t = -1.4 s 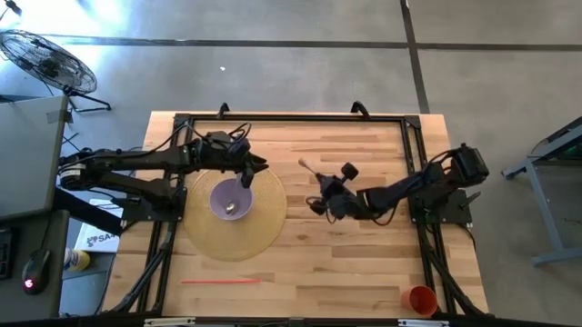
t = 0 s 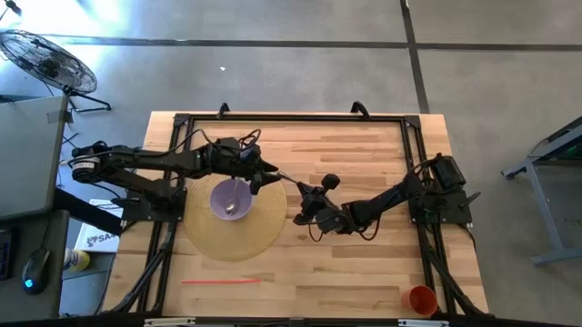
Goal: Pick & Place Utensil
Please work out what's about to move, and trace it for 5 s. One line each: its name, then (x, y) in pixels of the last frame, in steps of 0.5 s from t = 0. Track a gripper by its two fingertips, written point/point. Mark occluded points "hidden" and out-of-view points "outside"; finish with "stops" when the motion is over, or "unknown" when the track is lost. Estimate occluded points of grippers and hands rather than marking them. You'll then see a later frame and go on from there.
metal fork: (289, 179) (289, 179) (289, 178) (283, 178) (268, 180) (253, 181) (225, 182) stops
robot's left gripper: (278, 169)/(281, 178) (282, 172)/(283, 178) (283, 170)/(284, 171) (283, 171)/(283, 171) (279, 173)/(279, 173) (241, 161)/(241, 161) (208, 162)/(208, 163) (218, 160)/(218, 160) (215, 160)/(215, 160) (222, 161)/(222, 161) (222, 153)/(222, 153)
robot's right gripper: (297, 184)/(298, 183) (298, 183)/(299, 183) (298, 184)/(299, 183) (296, 185)/(298, 183) (296, 192)/(301, 186) (301, 200)/(306, 194) stops

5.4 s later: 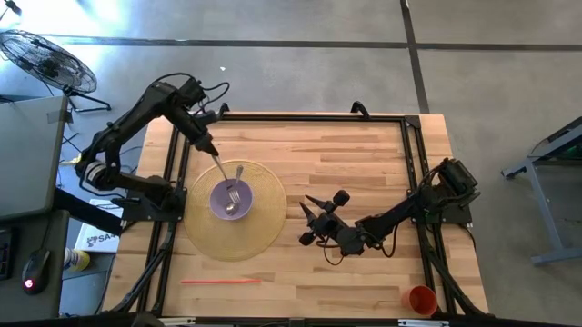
robot's left gripper: (217, 154)/(217, 154) (216, 162)/(216, 162) (215, 166)/(215, 166) (216, 163)/(218, 164) (216, 151)/(218, 152) (224, 152)/(225, 155) (237, 199)/(233, 206) (250, 220)/(247, 227) (252, 215)/(249, 223) stops
robot's right gripper: (300, 202)/(305, 196) (300, 203)/(305, 197) (300, 203)/(305, 197) (300, 203)/(305, 197) (299, 204)/(304, 198) (299, 205)/(303, 199) (299, 205)/(303, 199) (300, 210)/(304, 204) (304, 228)/(307, 214) (338, 244)/(343, 229) (362, 266)/(371, 254)

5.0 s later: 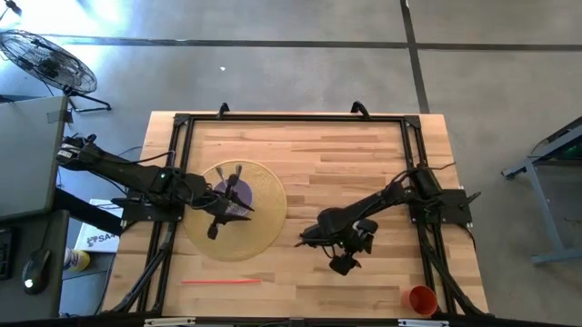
robot's right gripper: (362, 266)/(371, 254) (384, 284)/(390, 270) (394, 291)/(405, 275) (396, 300)/(409, 282) (402, 302)/(415, 284) (410, 305)/(421, 285) (407, 307)/(418, 287) (397, 302)/(410, 282) (403, 307)/(414, 284) (409, 307)/(419, 284) (421, 310)/(428, 286)

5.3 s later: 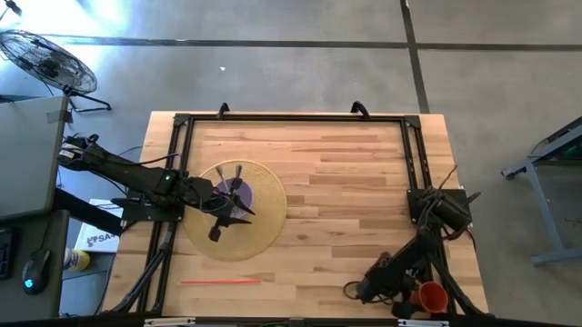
red plastic cup: (429, 297) (413, 292) (389, 253) (369, 224) (356, 216) (350, 217) stops
robot's right gripper: (426, 312)/(432, 289) (409, 304)/(419, 289) (377, 261)/(389, 251) (361, 235)/(375, 227) (344, 225)/(360, 219) (338, 224)/(355, 218) (326, 211)/(341, 204) (333, 189)/(346, 175) (366, 219)/(380, 205) (372, 246)/(384, 232) (359, 237)/(368, 221)

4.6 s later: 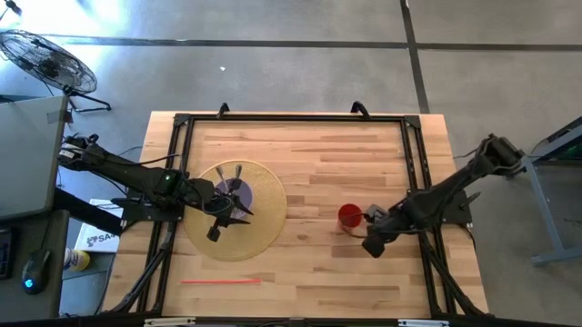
red plastic cup: (349, 217) (349, 217) (347, 217) (344, 216) (333, 215) (309, 188) (275, 166) (266, 168) stops
robot's left gripper: (253, 215)/(250, 223) (253, 215)/(250, 223) (254, 215)/(251, 223) (254, 215)/(251, 223) (254, 215)/(251, 223) (247, 209)/(244, 216) stops
robot's right gripper: (369, 247)/(380, 234) (357, 235)/(366, 218) (349, 235)/(359, 217) (332, 227)/(343, 207) (321, 223)/(329, 207) (299, 196)/(307, 181) (264, 173)/(273, 160) (257, 175)/(266, 162) (257, 175)/(265, 161) (257, 176)/(266, 161) (257, 179)/(267, 161)

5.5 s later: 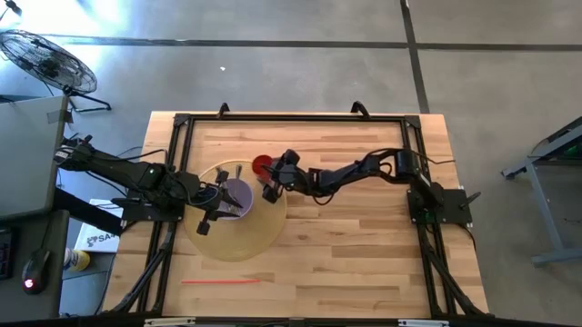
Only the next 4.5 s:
robot's left gripper: (243, 208)/(240, 216) (243, 208)/(240, 216) (243, 208)/(240, 216) (243, 208)/(240, 216) (248, 225)/(244, 232) (248, 251)/(244, 257) (241, 276)/(238, 283) (244, 278)/(241, 285) (244, 278)/(243, 279) (244, 277)/(244, 279)
robot's right gripper: (257, 179)/(268, 160) (260, 176)/(271, 158) (259, 179)/(270, 161) (264, 178)/(276, 159) (274, 193)/(287, 173) (296, 194)/(314, 176) stops

